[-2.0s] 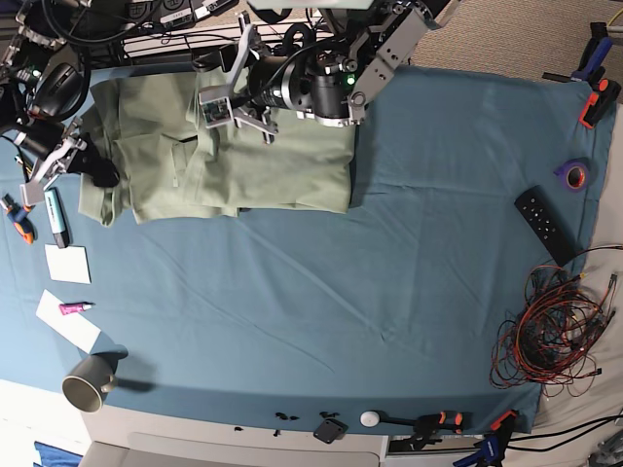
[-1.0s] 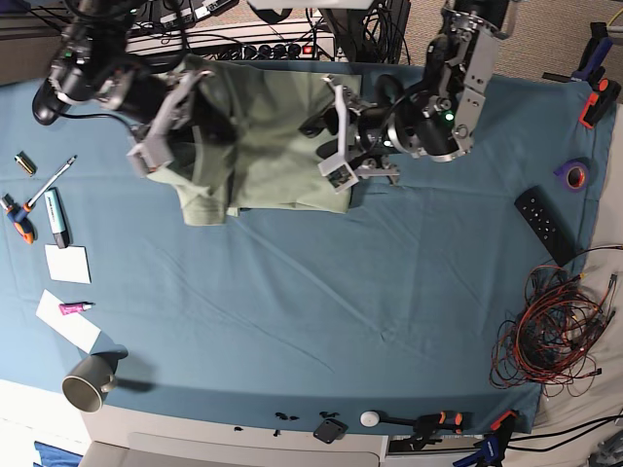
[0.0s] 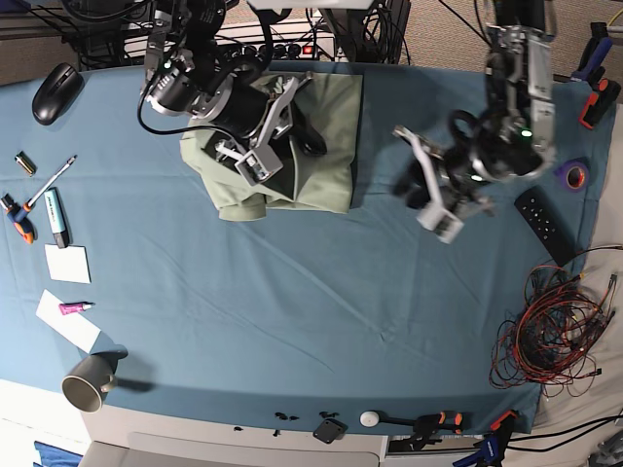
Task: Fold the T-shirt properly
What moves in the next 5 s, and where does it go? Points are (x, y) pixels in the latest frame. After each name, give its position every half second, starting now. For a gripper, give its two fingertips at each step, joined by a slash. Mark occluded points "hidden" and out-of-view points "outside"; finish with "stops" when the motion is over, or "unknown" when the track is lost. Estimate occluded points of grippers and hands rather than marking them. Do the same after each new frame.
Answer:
light green polo T-shirt: (275, 144) (279, 143) (281, 142) (283, 140) (283, 140) (283, 140) (283, 140) (284, 139) (288, 136) stops
robot's left gripper: (408, 207)/(395, 197) (441, 215)/(436, 211) (441, 215)/(435, 211) (446, 218)/(430, 207) (428, 208)/(427, 207) (414, 123)/(413, 122) (424, 117)/(404, 99) (365, 96)/(340, 74) (367, 101)/(340, 80) (365, 106)/(340, 87) (353, 101)/(351, 100)
robot's right gripper: (323, 140)/(321, 142) (338, 161)/(335, 163) (358, 158)/(355, 160) (385, 146)/(367, 161) (361, 162)/(344, 178) (211, 240)/(210, 240) (225, 210)/(208, 215) (249, 206)/(236, 211) (266, 197)/(253, 202) (265, 197)/(252, 202) (259, 199)/(257, 200)

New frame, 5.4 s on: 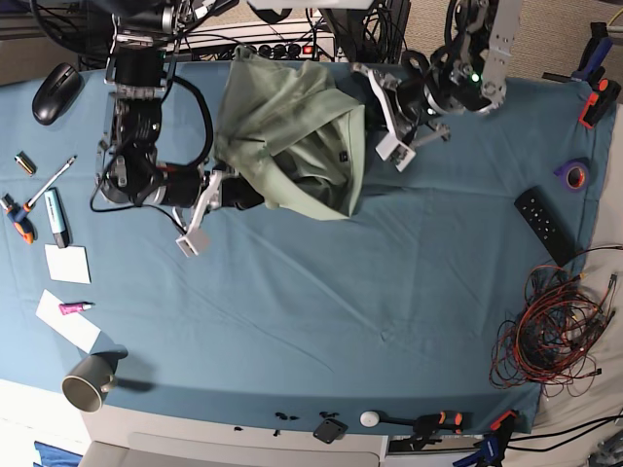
light green polo T-shirt: (292, 134) (314, 144) (337, 151) stops
robot's left gripper: (366, 133)/(364, 132) (394, 197)/(392, 196) (393, 243)/(391, 242) (376, 246)/(374, 245) (412, 267)/(380, 252) (448, 261)/(424, 243) (419, 239)/(401, 217) (421, 217)/(402, 195) stops
robot's right gripper: (261, 189)/(259, 190) (259, 136)/(256, 137) (298, 104)/(295, 105) (310, 102)/(307, 103) (301, 107)/(281, 115) (204, 158)/(183, 163) (231, 191)/(214, 197) (289, 191)/(275, 202) (269, 216)/(257, 226) (276, 205)/(267, 214) (304, 179)/(296, 189)

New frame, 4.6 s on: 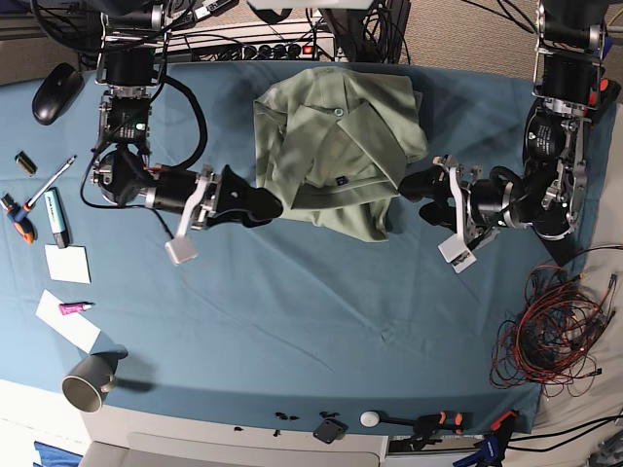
light green polo T-shirt: (339, 150) (339, 150) (338, 150) (337, 150) (337, 150) (332, 155) (328, 161) stops
robot's left gripper: (421, 218)/(402, 196) (421, 218)/(402, 196) (403, 195)/(385, 174) (397, 196)/(378, 176) (392, 189)/(375, 169) (379, 185)/(377, 182) (358, 204)/(356, 201) (362, 237)/(360, 234) (360, 237)/(358, 234) (380, 248)/(363, 233) (379, 253)/(362, 237)
robot's right gripper: (280, 199)/(271, 208) (302, 181)/(298, 186) (300, 181)/(298, 183) (300, 181)/(298, 183) (300, 181)/(298, 183) (297, 182)/(295, 184) (250, 212)/(249, 213) (256, 208)/(254, 210) (255, 202)/(253, 203) (250, 188)/(239, 193) (244, 233)/(233, 239)

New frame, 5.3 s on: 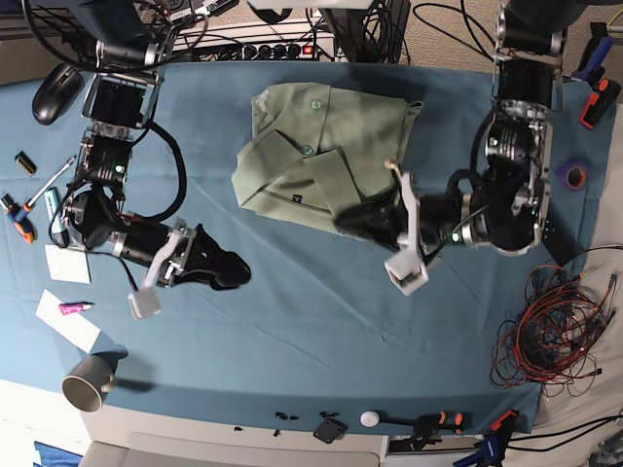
light green polo T-shirt: (326, 159) (326, 159) (326, 159) (326, 159) (326, 159) (326, 159) (326, 159) (327, 159) (327, 159) (322, 157) (311, 155)
robot's left gripper: (342, 228)/(342, 228) (340, 172)/(339, 171) (343, 181)/(343, 181) (343, 182)/(342, 181) (343, 181)/(343, 181) (351, 188)/(351, 188) (345, 189)/(345, 188) (345, 189)/(345, 188) (346, 189)/(345, 188) (347, 187)/(347, 187) (362, 190)/(361, 190)
robot's right gripper: (248, 265)/(240, 272) (275, 181)/(274, 181) (268, 84)/(268, 84) (257, 78)/(241, 86) (277, 70)/(261, 81) (268, 95)/(251, 106) (276, 94)/(261, 103) (286, 99)/(273, 108) (276, 100)/(275, 101) (276, 99)/(275, 100) (264, 95)/(263, 96)

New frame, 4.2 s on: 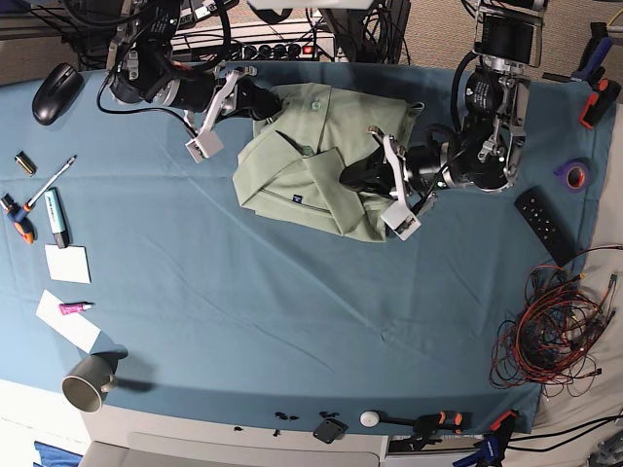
light green polo T-shirt: (327, 159) (317, 156) (306, 154) (299, 152) (296, 150) stops
robot's left gripper: (346, 188)/(346, 187) (354, 188)/(353, 188) (362, 191)/(362, 190) (362, 191)/(362, 190) (362, 191)/(362, 190) (363, 191)/(362, 190) (363, 191)/(362, 190) (350, 194)/(349, 194) (328, 182)/(328, 181) (313, 170)/(313, 170) (317, 176)/(316, 176)
robot's right gripper: (276, 100)/(274, 101) (277, 91)/(275, 92) (233, 104)/(232, 105) (229, 95)/(228, 96) (227, 91)/(225, 91) (226, 89)/(224, 90) (222, 90)/(209, 94) (167, 129)/(167, 129) (255, 150)/(255, 150) (263, 107)/(263, 107) (250, 99)/(250, 99)

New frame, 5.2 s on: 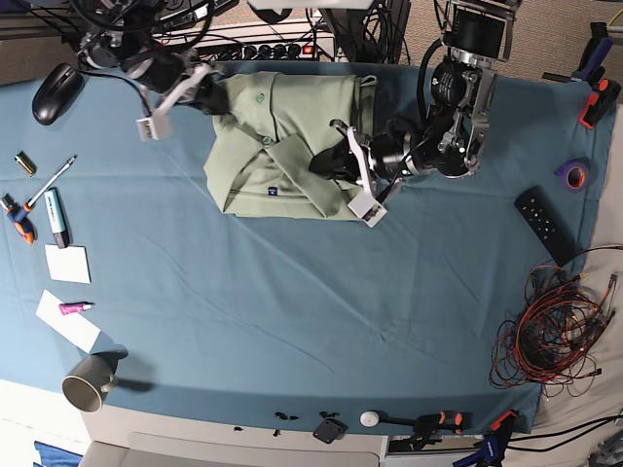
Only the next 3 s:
robot's left gripper: (317, 176)/(317, 176) (330, 201)/(330, 201) (407, 244)/(406, 244) (465, 114)/(464, 114) (458, 30)/(458, 30) outside (471, 15)/(470, 15)
robot's right gripper: (228, 100)/(228, 100) (196, 83)/(195, 83) (197, 54)/(197, 54) (191, 30)/(191, 30) outside (193, 7)/(193, 6) (174, 5)/(174, 5)

